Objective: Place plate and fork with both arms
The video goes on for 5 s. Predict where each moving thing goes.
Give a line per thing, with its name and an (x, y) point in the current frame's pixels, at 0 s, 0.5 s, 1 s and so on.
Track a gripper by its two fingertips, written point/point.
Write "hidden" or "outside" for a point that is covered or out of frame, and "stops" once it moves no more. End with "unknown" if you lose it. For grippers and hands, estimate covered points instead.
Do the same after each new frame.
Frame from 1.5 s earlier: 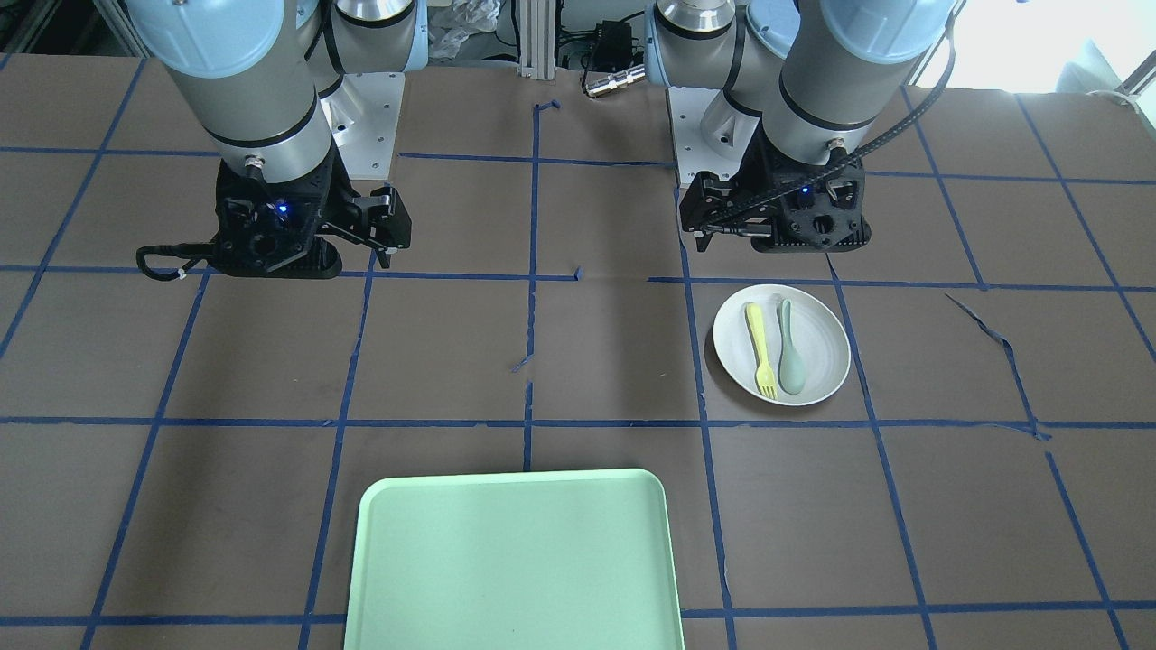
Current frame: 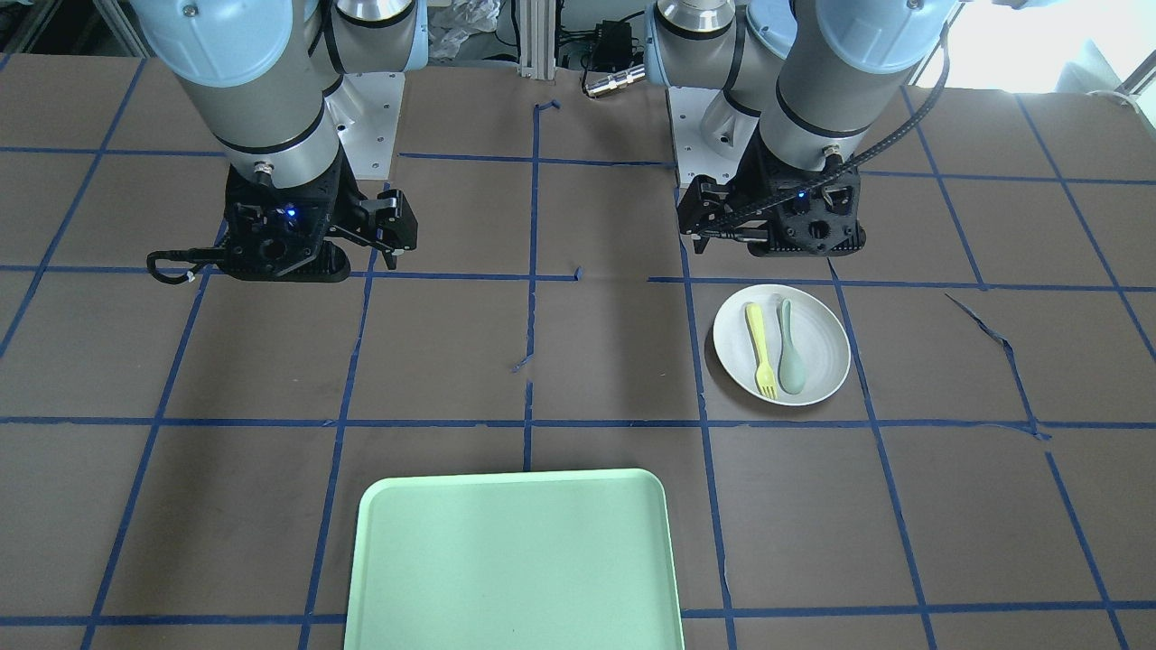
white round plate: (782, 345) (782, 345) (782, 345) (782, 345) (782, 345) (782, 345) (785, 346) (788, 348) (805, 357) (763, 404) (648, 488)
yellow plastic fork: (760, 348) (760, 348) (760, 348) (760, 348) (760, 348) (761, 349) (764, 351) (766, 353) (782, 363) (741, 413) (630, 501)
pale green spoon: (789, 348) (789, 348) (789, 348) (789, 348) (789, 348) (789, 349) (792, 350) (795, 351) (812, 359) (772, 402) (661, 482)
robot's left gripper: (776, 239)/(697, 242) (784, 240)/(704, 244) (825, 251)/(748, 258) (911, 286)/(844, 291) (903, 323)/(845, 322) (874, 334)/(832, 332) (854, 334)/(823, 332) (837, 335)/(834, 334) (862, 337)/(860, 337) (842, 367)/(840, 367) (722, 457)/(720, 458)
robot's right gripper: (388, 261)/(299, 261) (392, 260)/(304, 260) (399, 257)/(311, 258) (406, 255)/(318, 256) stops

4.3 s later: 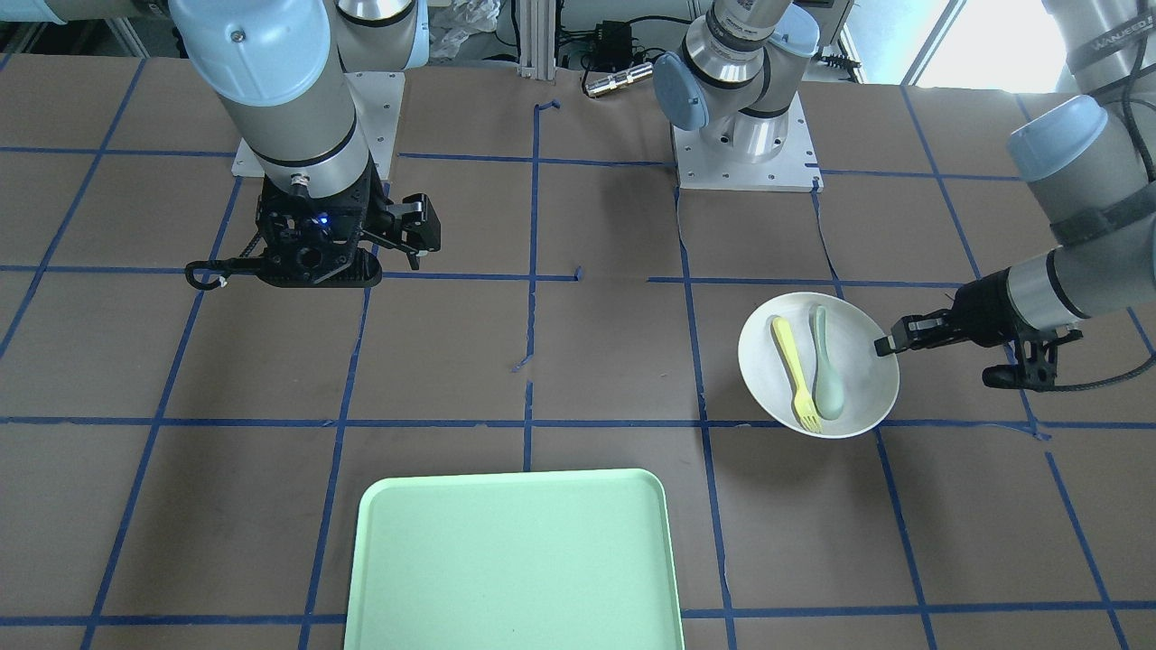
white round plate: (818, 365) (703, 446) (600, 537) (558, 551) (516, 565) stops
yellow plastic fork: (795, 372) (683, 457) (582, 550) (542, 564) (502, 578) stops
pale green spoon: (825, 365) (714, 442) (614, 528) (573, 544) (531, 560) stops
robot's left gripper: (872, 342)/(870, 342) (778, 408)/(775, 408) (675, 508)/(673, 508) (610, 542)/(608, 543) (592, 538)/(589, 538) (612, 531)/(572, 539) (667, 466)/(603, 481) (780, 382)/(705, 389) (786, 314)/(708, 317) (777, 299)/(701, 300) (773, 299)/(697, 301)
robot's right gripper: (411, 261)/(325, 263) (411, 261)/(325, 262) (411, 260)/(325, 261) (411, 260)/(325, 261) (411, 261)/(325, 262) (413, 280)/(326, 283) (428, 396)/(339, 402) (463, 479)/(386, 486) (485, 512)/(433, 519) (494, 549)/(458, 557) (501, 564)/(466, 572)

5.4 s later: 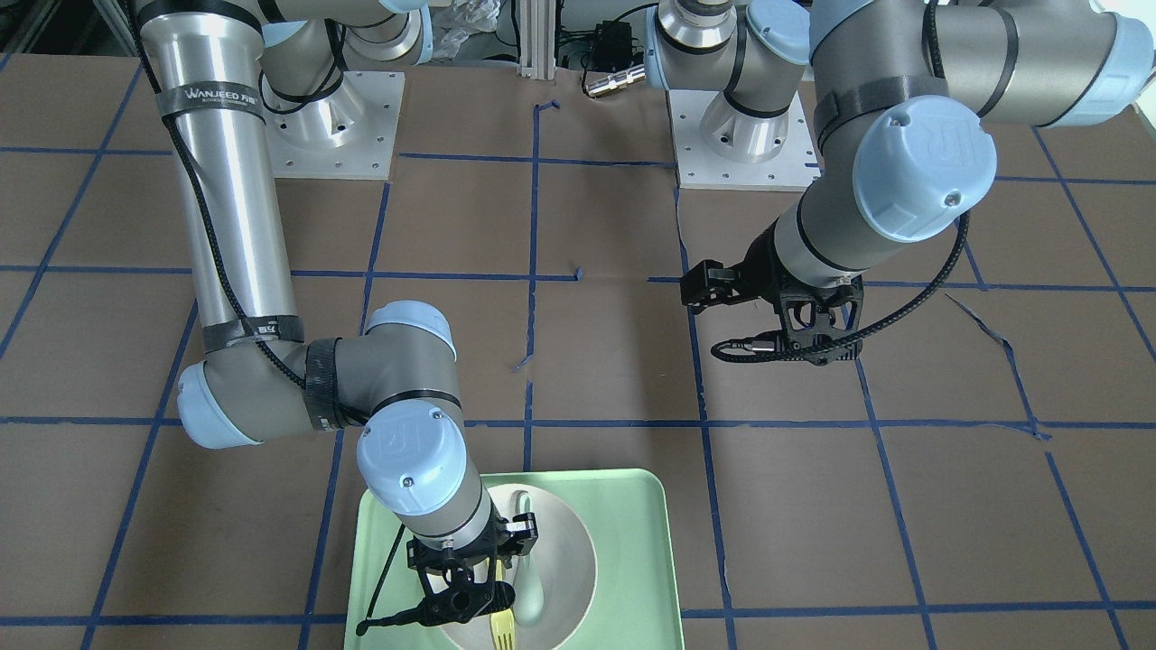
yellow plastic fork: (497, 580) (495, 582) (492, 584) (475, 588) (443, 593) (401, 594) stops
robot's left gripper: (769, 298)/(695, 300) (768, 298)/(694, 300) (765, 298)/(691, 300) (764, 298)/(690, 300) (765, 298)/(691, 299) (762, 298)/(688, 300) (760, 299)/(686, 301) (761, 299)/(687, 301) (770, 328)/(693, 332) (768, 317)/(690, 322) (766, 283)/(688, 288)
robot's right gripper: (509, 560)/(474, 568) (508, 559)/(477, 567) (501, 561)/(486, 564) (498, 561)/(482, 564) (462, 574)/(445, 578) (403, 591)/(387, 593) (404, 585)/(388, 587) (411, 546)/(364, 552) (374, 415)/(288, 420) (357, 293)/(263, 295) (378, 263)/(287, 264)

